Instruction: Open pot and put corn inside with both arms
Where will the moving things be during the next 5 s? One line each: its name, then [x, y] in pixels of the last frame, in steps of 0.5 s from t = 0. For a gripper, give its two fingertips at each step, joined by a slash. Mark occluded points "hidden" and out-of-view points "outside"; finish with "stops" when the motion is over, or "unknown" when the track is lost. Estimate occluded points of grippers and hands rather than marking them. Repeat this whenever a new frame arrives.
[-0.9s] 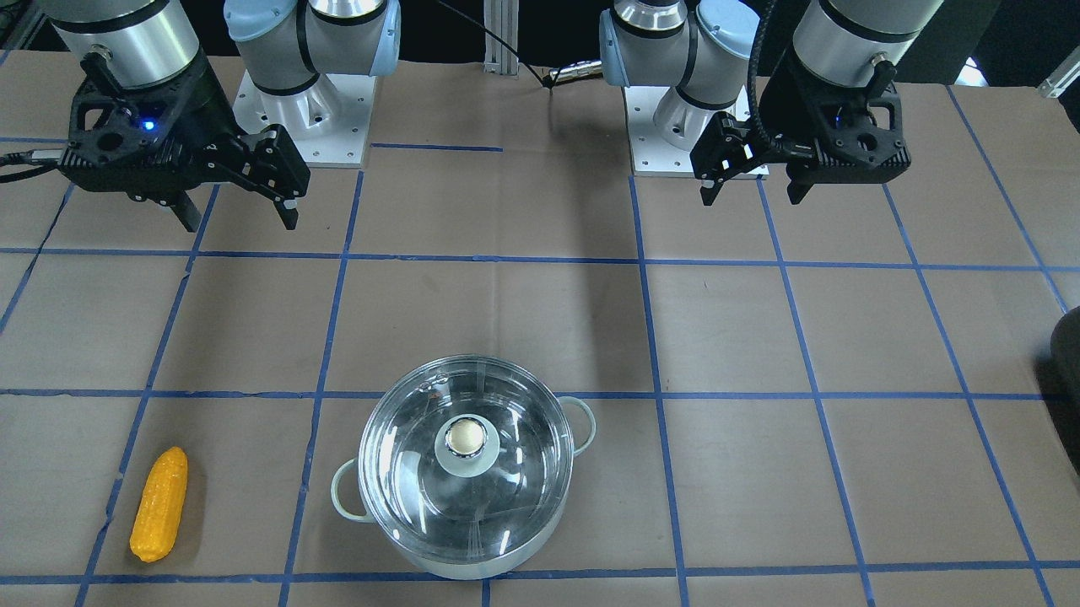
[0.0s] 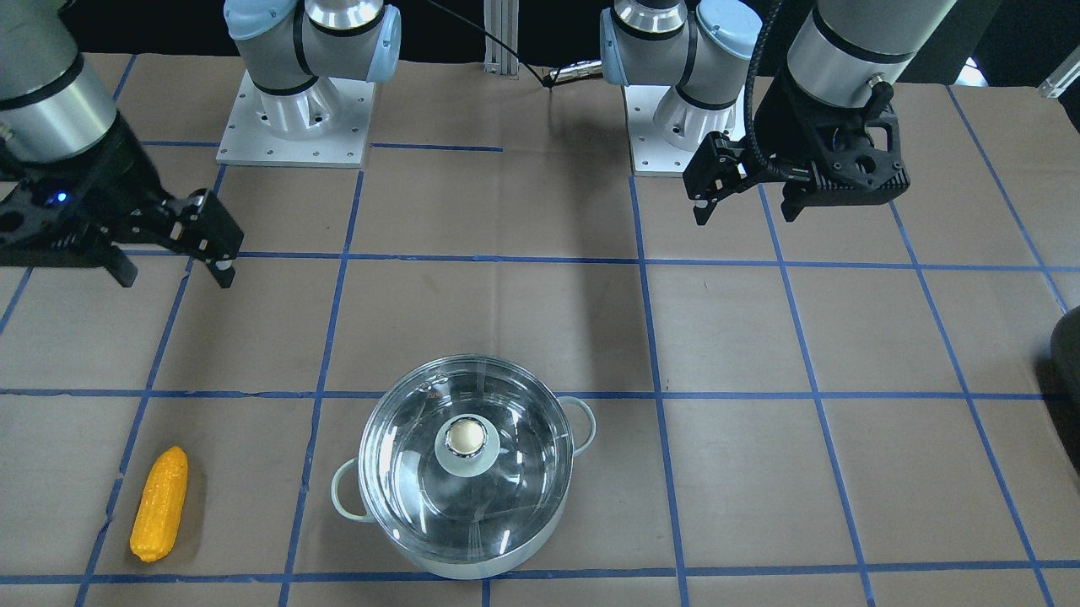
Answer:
glass pot lid: [466, 454] [466, 454] [466, 454] [479, 449] [499, 443] [546, 448] [632, 468] [718, 487] [754, 497] stops
yellow corn cob: [159, 504] [159, 504] [159, 504] [147, 484] [131, 455] [173, 444] [292, 456] [411, 469] [455, 476] stops
robot's left gripper: [774, 223]/[694, 226] [641, 352]/[556, 356] [521, 441]/[441, 451] [491, 440]/[416, 449] [483, 432]/[439, 437] [626, 407]/[580, 411] [794, 453]/[754, 453] [785, 482]/[751, 480] [803, 474]/[747, 472] [788, 371]/[713, 373] [759, 248]/[673, 244]
robot's right gripper: [226, 290]/[137, 289] [169, 424]/[89, 424] [180, 489]/[114, 493] [179, 504]/[131, 507] [151, 478]/[121, 479] [202, 423]/[168, 425] [433, 430]/[401, 434] [479, 455]/[451, 458] [470, 467]/[427, 471] [447, 413]/[366, 417] [336, 273]/[246, 272]

